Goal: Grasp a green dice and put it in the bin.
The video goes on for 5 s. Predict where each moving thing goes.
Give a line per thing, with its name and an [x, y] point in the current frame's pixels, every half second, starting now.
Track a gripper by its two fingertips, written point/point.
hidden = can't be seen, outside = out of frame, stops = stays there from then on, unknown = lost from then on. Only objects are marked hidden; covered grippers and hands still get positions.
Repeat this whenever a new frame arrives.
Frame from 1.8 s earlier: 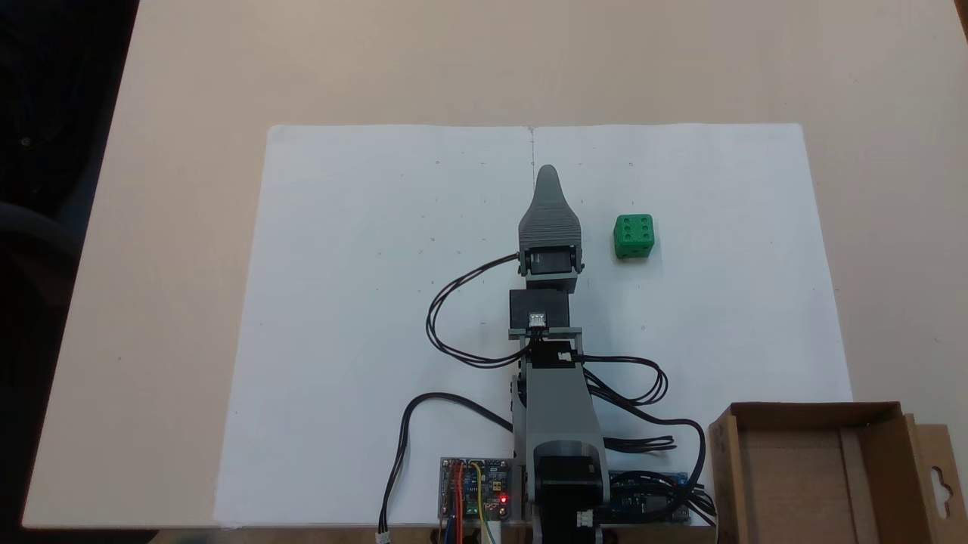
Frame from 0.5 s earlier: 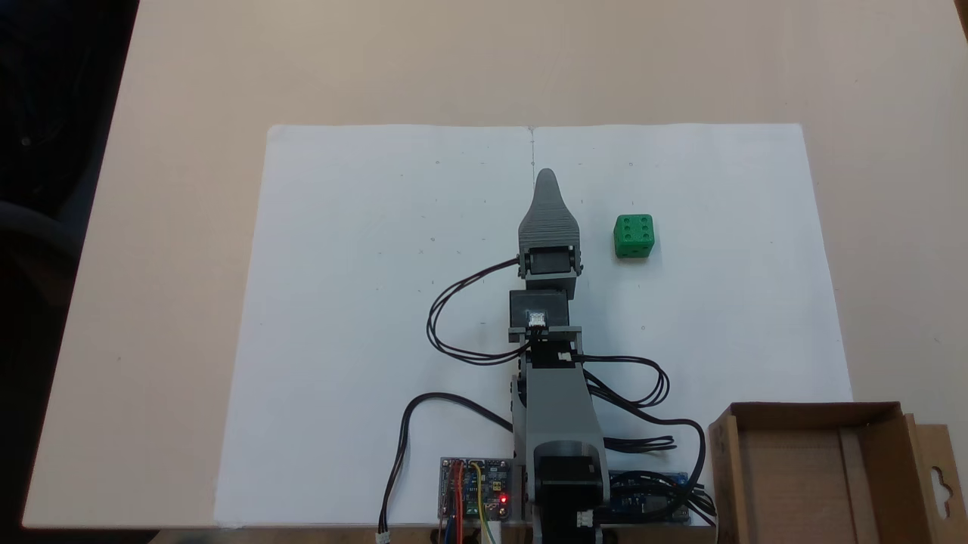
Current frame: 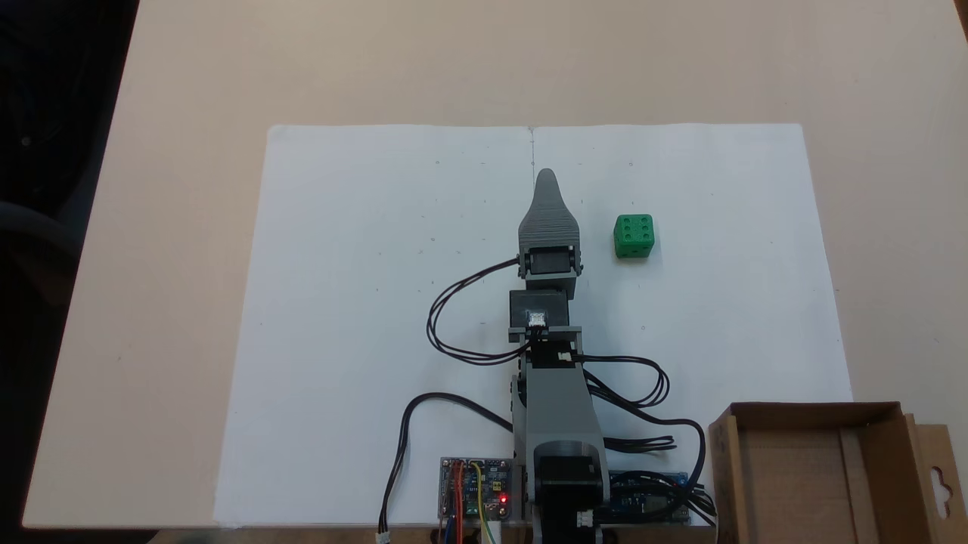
gripper: [545, 169]/[542, 193] [545, 169]/[542, 193] [560, 135]/[556, 172] [589, 122]/[581, 176] [641, 130]/[632, 185] [648, 155]/[647, 208] [645, 169]/[645, 219] [635, 180]/[637, 228] stops

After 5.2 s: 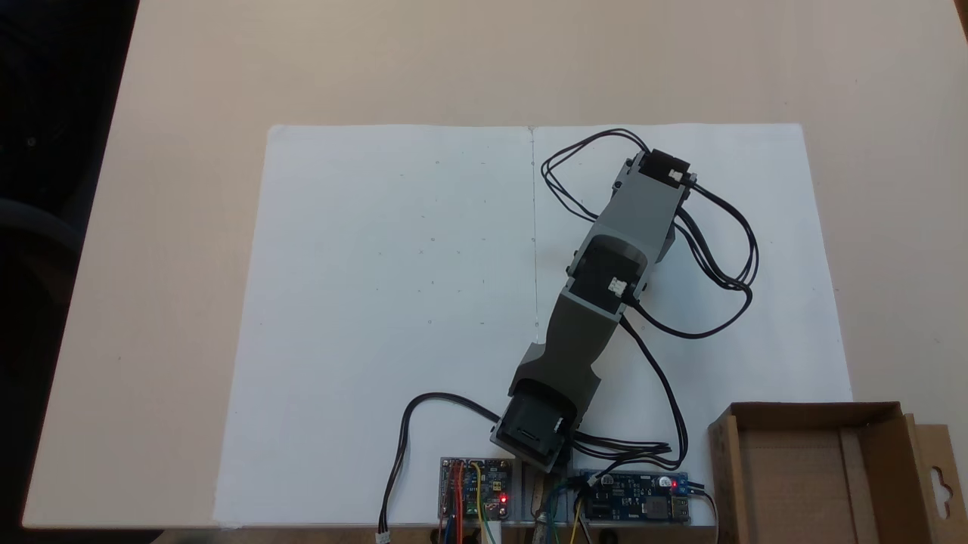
gripper: [636, 184]/[637, 229] [635, 190]/[636, 231] [638, 194]/[639, 232] [639, 202]/[639, 232] [641, 205]/[641, 229] [789, 157]/[767, 180] [955, 369]/[915, 368] [921, 465]/[883, 460] [939, 463]/[870, 458] outside/[940, 297] outside/[795, 34]

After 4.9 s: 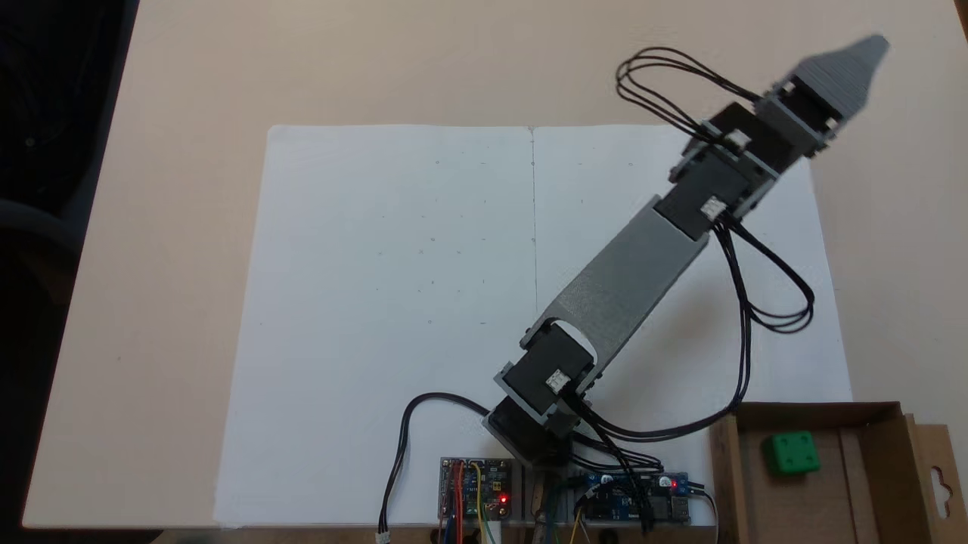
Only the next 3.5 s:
gripper: [891, 8]/[840, 60] [599, 13]/[581, 70] [562, 126]/[554, 171] [552, 171]/[552, 208] [552, 169]/[551, 192] [556, 170]/[555, 178] stops

